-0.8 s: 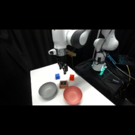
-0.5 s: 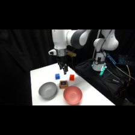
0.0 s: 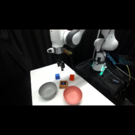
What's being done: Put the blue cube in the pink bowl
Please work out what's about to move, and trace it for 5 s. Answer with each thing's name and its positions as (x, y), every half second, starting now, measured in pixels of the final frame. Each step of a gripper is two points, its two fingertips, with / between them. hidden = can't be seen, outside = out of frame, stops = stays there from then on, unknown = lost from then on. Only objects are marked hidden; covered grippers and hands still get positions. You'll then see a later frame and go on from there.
blue cube: (58, 77) (58, 77) (58, 77) (58, 77) (58, 77) (58, 77) (58, 77) (58, 76) (57, 72) (57, 68) (61, 71)
robot gripper: (63, 70)/(59, 66) (60, 71)/(57, 67) (57, 71)/(55, 68) (58, 74)/(56, 71) (58, 76)/(56, 72) (58, 78)/(57, 74) (58, 78)/(57, 76) (58, 77)/(57, 75) (58, 74)/(57, 71) (58, 70)/(57, 67) (62, 72)/(60, 69)

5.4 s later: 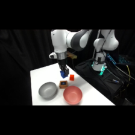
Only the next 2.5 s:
blue cube: (64, 74) (67, 80) (70, 86) (73, 91) (72, 94) (72, 94)
robot gripper: (66, 75)/(63, 72) (70, 81)/(66, 77) (73, 87)/(69, 83) (76, 92)/(71, 88) (77, 95)/(69, 89) (76, 93)/(68, 87)

